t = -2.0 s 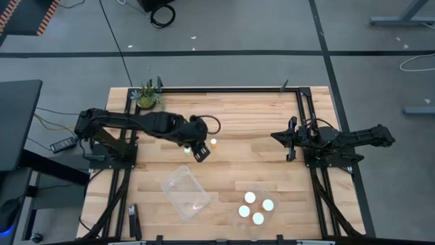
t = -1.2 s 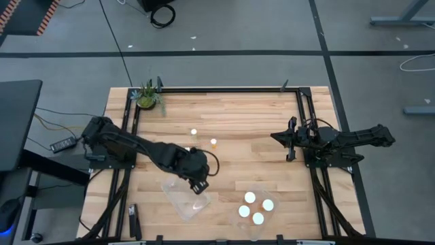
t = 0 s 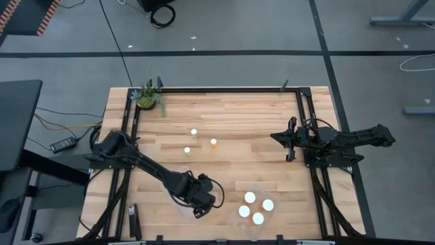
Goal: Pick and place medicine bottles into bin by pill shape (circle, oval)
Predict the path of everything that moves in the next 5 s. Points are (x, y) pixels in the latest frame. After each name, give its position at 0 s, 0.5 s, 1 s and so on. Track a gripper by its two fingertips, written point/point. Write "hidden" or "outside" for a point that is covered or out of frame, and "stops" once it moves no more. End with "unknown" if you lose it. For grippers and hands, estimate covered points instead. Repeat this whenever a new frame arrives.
robot's left gripper: (198, 193)/(201, 199) (200, 194)/(202, 199) (199, 193)/(202, 201) (191, 194)/(195, 204) (185, 190)/(189, 198) (192, 170)/(196, 177) (188, 154)/(192, 162) (178, 153)/(182, 159) (179, 153)/(185, 160) (183, 151)/(190, 157) (186, 149)/(191, 154)

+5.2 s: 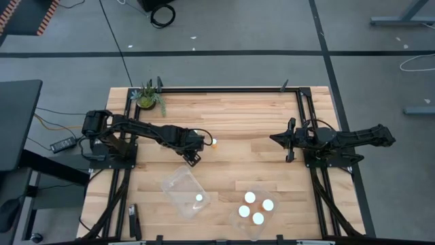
robot's left gripper: (187, 149)/(191, 154) (188, 151)/(192, 154) (198, 159)/(201, 164) (196, 178)/(199, 183) (187, 182)/(190, 187) (185, 183)/(188, 188) (184, 179)/(187, 184) (183, 176)/(186, 181) (182, 175)/(187, 181) (181, 173)/(186, 181) (181, 169)/(186, 178)

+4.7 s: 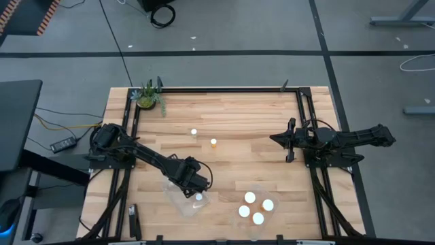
robot's left gripper: (180, 172)/(185, 181) (184, 166)/(189, 174) (192, 157)/(197, 165) (194, 142)/(197, 149) (188, 138)/(191, 144) (189, 134)/(194, 142) (193, 133)/(199, 139) (195, 134)/(198, 138) (202, 145)/(204, 149) (207, 168)/(209, 173) (202, 184)/(204, 188)

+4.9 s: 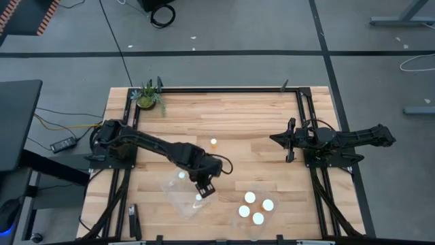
robot's left gripper: (203, 182)/(205, 186) (199, 190)/(202, 195) (197, 192)/(200, 197) (189, 195)/(193, 199) (186, 201)/(190, 206) (186, 202)/(190, 206) (185, 201)/(191, 207) (184, 199)/(190, 208) (181, 195)/(188, 204) (187, 181)/(194, 189) (194, 168)/(201, 176)

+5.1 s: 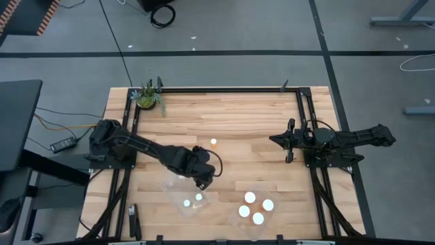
robot's left gripper: (196, 166)/(203, 174) (201, 156)/(208, 164) (207, 143)/(213, 151) (213, 134)/(219, 142) (214, 132)/(220, 140) (213, 135)/(219, 145) (212, 137)/(218, 145) (213, 139)/(216, 143) (212, 145)/(215, 149) (213, 150)/(216, 155) (209, 158)/(211, 163)

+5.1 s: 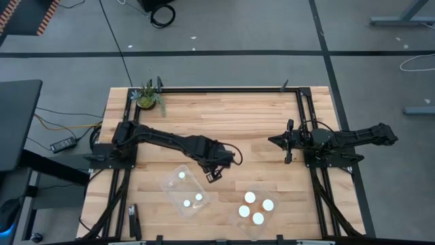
robot's left gripper: (208, 160)/(210, 166) (205, 168)/(208, 174) (202, 174)/(205, 180) (200, 176)/(203, 182) (200, 177)/(203, 183) (192, 177)/(196, 183) (180, 181)/(184, 186) (176, 182)/(179, 187) (178, 185)/(181, 189) stops

